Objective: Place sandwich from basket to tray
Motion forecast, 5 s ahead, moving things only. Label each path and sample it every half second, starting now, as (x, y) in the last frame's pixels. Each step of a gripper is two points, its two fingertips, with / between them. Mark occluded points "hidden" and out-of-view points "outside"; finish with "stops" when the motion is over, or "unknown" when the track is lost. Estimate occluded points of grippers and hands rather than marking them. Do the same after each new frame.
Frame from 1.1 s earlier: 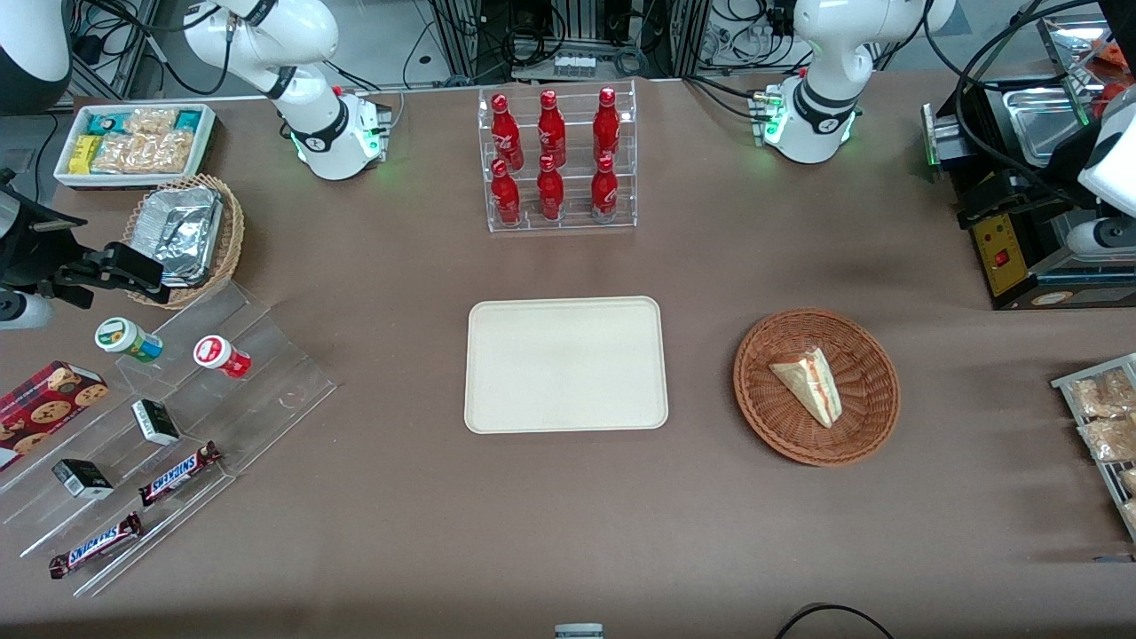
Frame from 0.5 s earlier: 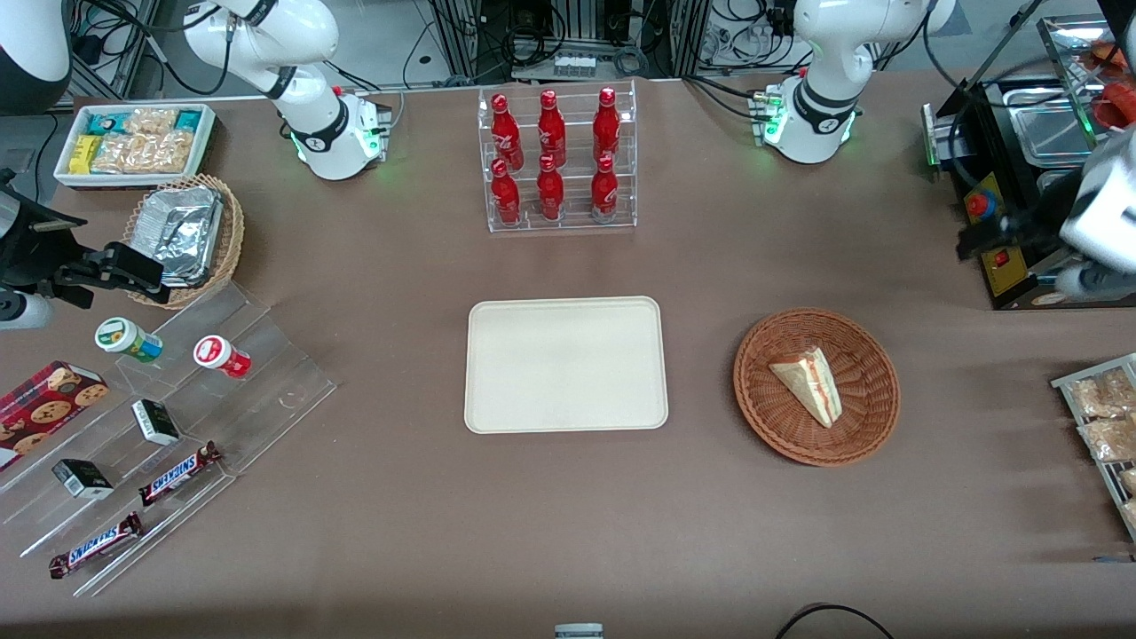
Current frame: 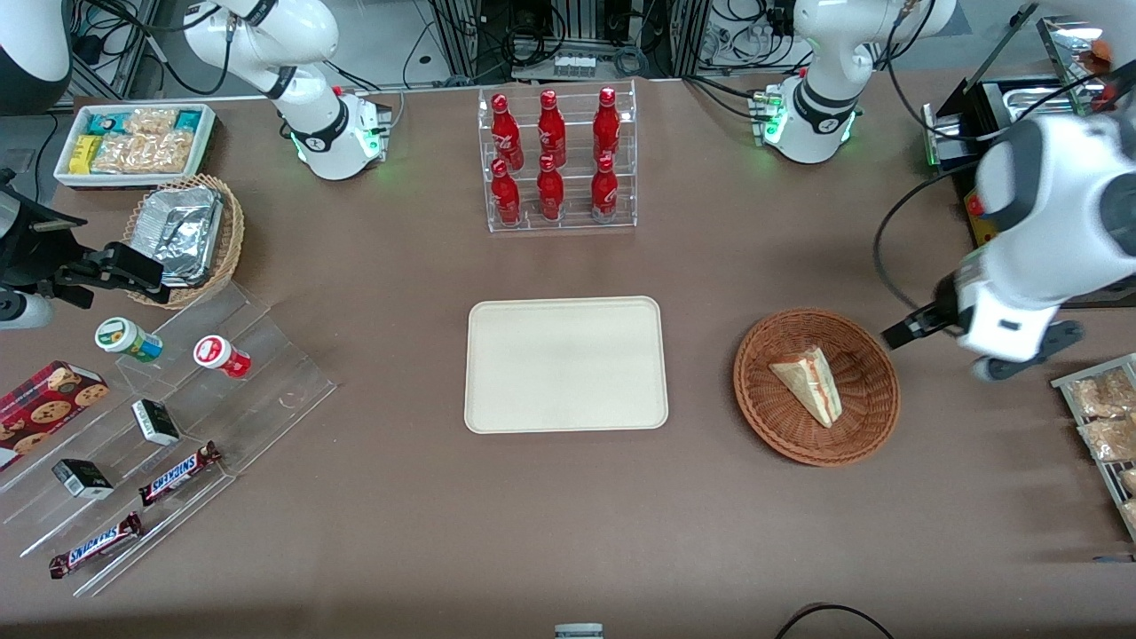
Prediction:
wrapped triangular sandwich: (809, 383) (809, 383) (809, 383) (817, 379) (801, 361) (734, 333) (646, 324) (603, 333) (588, 342) (573, 351) (572, 351)
gripper: (889, 340)/(938, 313) (819, 371)/(858, 341) (801, 377)/(836, 350) (804, 375)/(822, 361) (836, 336)/(844, 330) (751, 297)/(760, 294) (636, 292)/(645, 291) (588, 321)/(596, 320) (573, 328)/(581, 327) (571, 333)/(579, 332) (557, 340)/(593, 333)

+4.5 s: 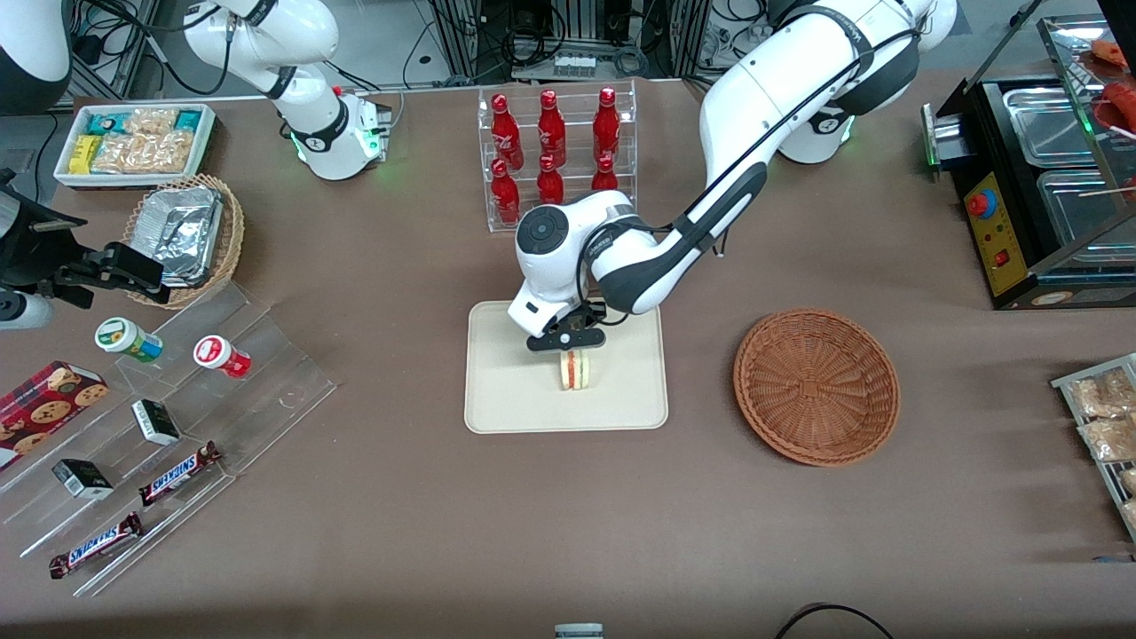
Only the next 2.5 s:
gripper: (571, 333)/(579, 332) (557, 338)/(597, 330) (656, 302)/(713, 274) (793, 321)/(852, 288) (912, 299)/(977, 278) (966, 246)/(1034, 235)

